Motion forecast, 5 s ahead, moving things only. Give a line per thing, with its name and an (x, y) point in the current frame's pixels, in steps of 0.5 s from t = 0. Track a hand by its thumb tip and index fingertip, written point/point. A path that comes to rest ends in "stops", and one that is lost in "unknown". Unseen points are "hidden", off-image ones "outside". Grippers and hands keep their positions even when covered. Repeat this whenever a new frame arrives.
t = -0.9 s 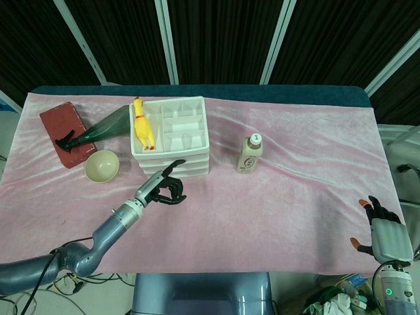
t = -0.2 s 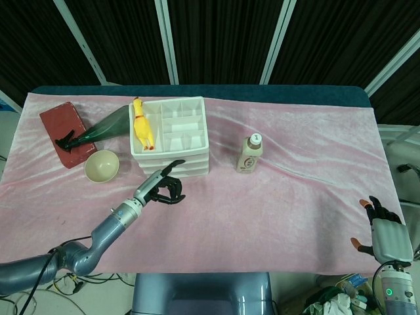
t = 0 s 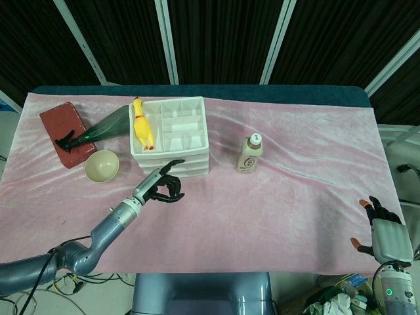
clear plastic drawer: (171, 140) (171, 140) (171, 140) (173, 144) (174, 148) (175, 152) (177, 158) (177, 161) (178, 167) stops
left robot hand: (184, 194)/(175, 197) (185, 194)/(175, 197) (186, 198)/(176, 200) (187, 203)/(177, 204) (188, 208)/(178, 208) (189, 213)/(178, 213) (190, 219)/(180, 218) (190, 224)/(180, 222) (189, 231)/(179, 229) (188, 237)/(178, 234) (162, 248)/(152, 242)

